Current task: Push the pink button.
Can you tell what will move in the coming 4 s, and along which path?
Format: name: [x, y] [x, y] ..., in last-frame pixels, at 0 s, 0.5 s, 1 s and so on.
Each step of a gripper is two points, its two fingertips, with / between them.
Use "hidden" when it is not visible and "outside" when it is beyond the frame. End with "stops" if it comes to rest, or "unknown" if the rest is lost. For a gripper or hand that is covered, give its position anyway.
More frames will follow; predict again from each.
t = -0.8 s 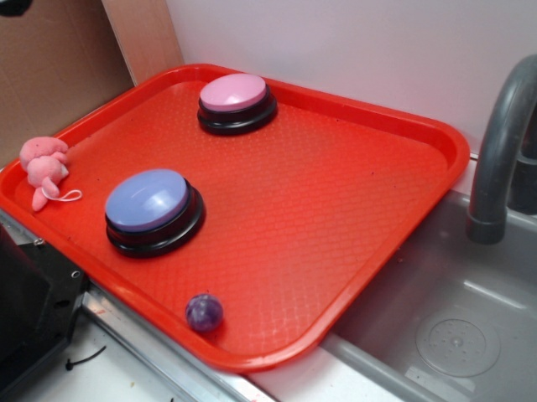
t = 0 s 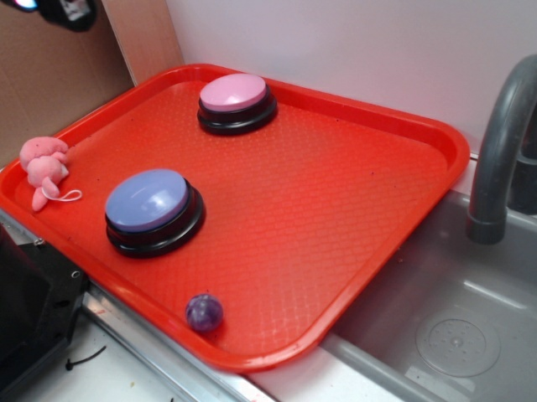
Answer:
robot's right gripper: [41, 7]/[84, 20] [130, 35]/[170, 49] [173, 54]/[212, 70] [187, 63]/[227, 76] [211, 78]/[248, 94] [211, 79]/[247, 95] [191, 62]/[228, 77] [179, 46]/[218, 60] [170, 36]/[210, 49]

